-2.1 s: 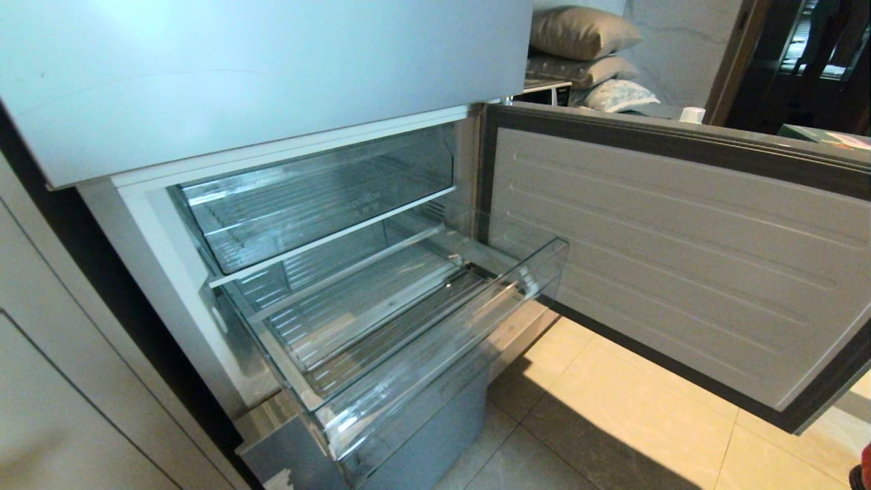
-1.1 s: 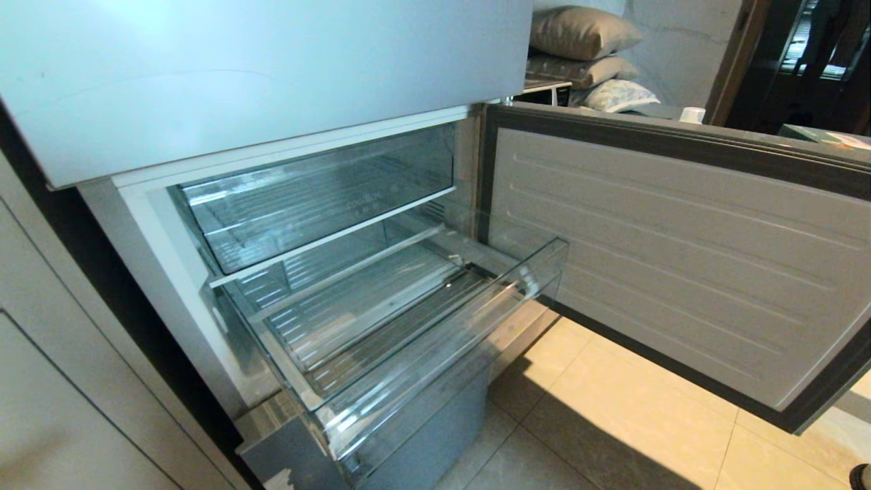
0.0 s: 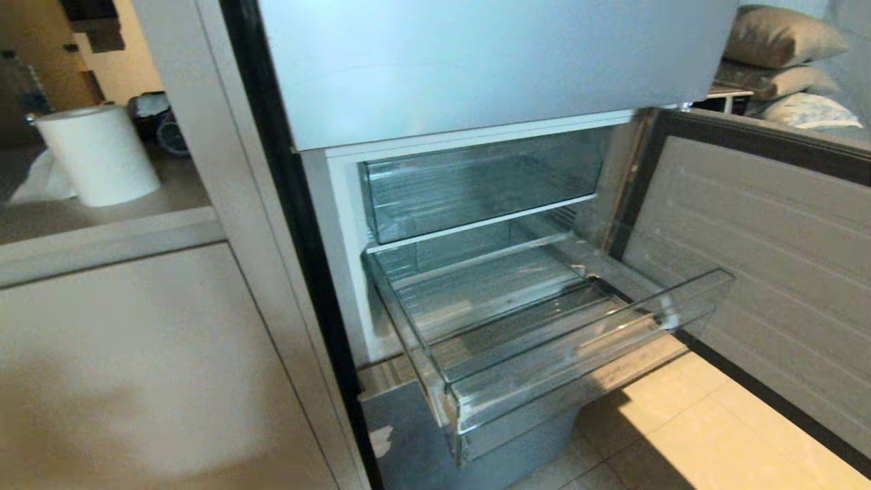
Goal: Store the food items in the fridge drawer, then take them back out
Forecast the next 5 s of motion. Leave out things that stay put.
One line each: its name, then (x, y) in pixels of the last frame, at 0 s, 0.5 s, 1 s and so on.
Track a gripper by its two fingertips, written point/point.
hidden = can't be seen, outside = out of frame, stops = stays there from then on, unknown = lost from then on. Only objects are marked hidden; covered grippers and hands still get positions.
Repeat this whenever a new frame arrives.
red bell pepper: hidden hidden (857, 427) (767, 319) (682, 282) (633, 292) (621, 316) (614, 332) stops
robot's right gripper: outside outside outside (765, 280)/(810, 274) (643, 270)/(680, 270) (602, 277)/(645, 278) (598, 278)/(649, 280) (609, 285)/(664, 288) (612, 282)/(669, 285) (616, 282)/(675, 285) (627, 283)/(687, 286)

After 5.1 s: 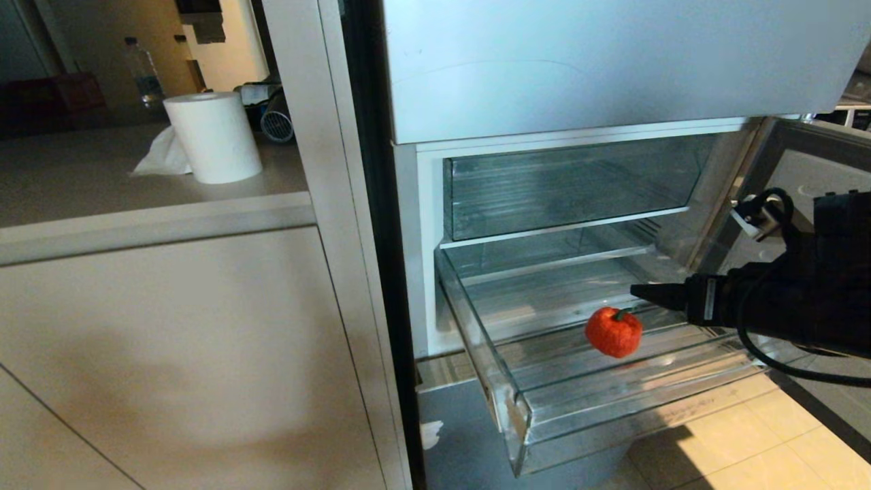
red bell pepper: (614, 332) (614, 332) (614, 332) (614, 332) (614, 332) (614, 332) (614, 332) (614, 332) (614, 332) (594, 330) (535, 322)
robot's right gripper: (630, 284)/(690, 287) (634, 290)/(695, 293) (706, 281)/(758, 283) (843, 360)/(844, 360) outside outside outside outside outside outside outside

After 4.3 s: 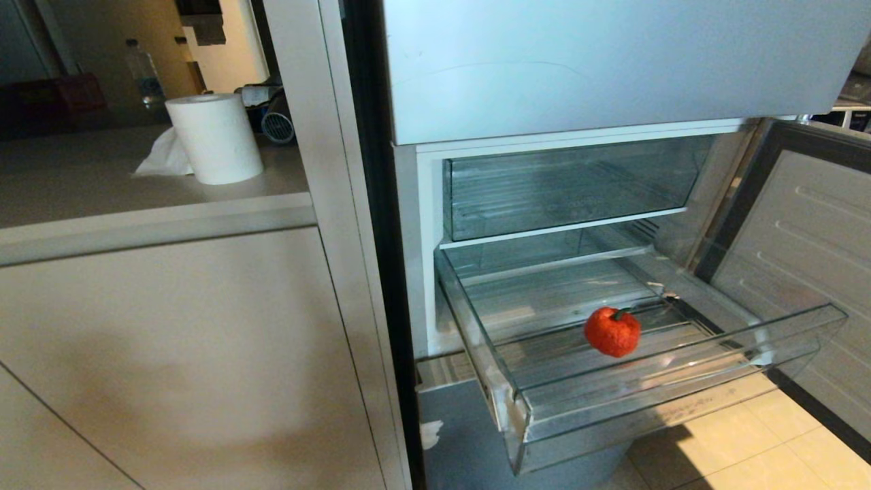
red bell pepper: (614, 332) (555, 325) (496, 317) (434, 311) (350, 323) (333, 326) stops

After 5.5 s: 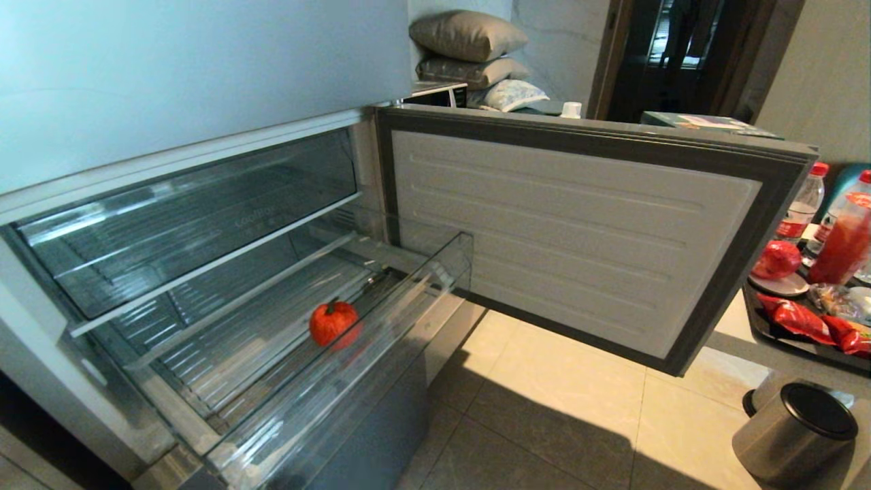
round red fruit: (777, 260) (777, 260) (777, 260) (777, 260) (777, 260) (777, 260) (777, 260) (777, 260) (777, 260) (781, 255) (788, 244)
robot's right gripper: outside outside outside (857, 226)/outside (799, 222)/(851, 231) (768, 218)/(823, 226) (741, 228)/(793, 235) (737, 235)/(790, 243) (738, 242)/(791, 251) (733, 251)/(786, 260) (744, 240)/(783, 246)

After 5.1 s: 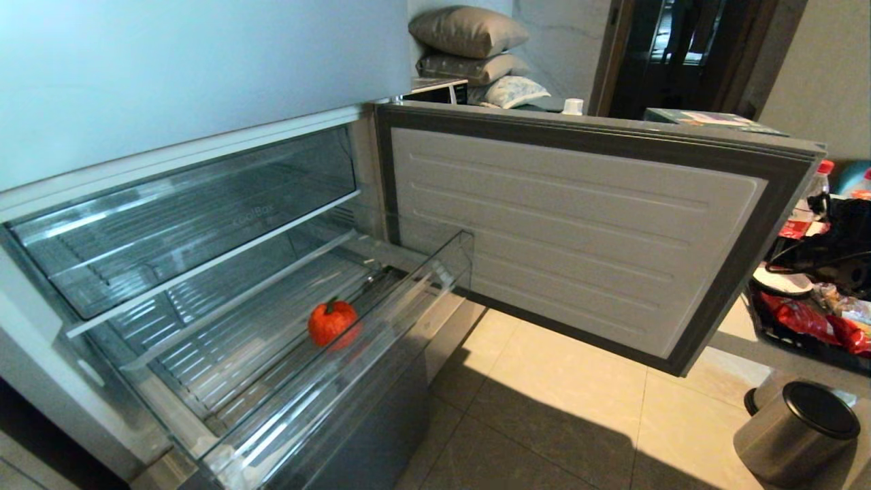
red bell pepper: (333, 325) (333, 325) (333, 325) (333, 325) (333, 325) (333, 325) (333, 325) (339, 324) (379, 317) (481, 310) (547, 318)
robot's right gripper: (745, 238)/(784, 245) (771, 233)/(818, 244) (853, 291)/outside outside outside outside outside outside stops

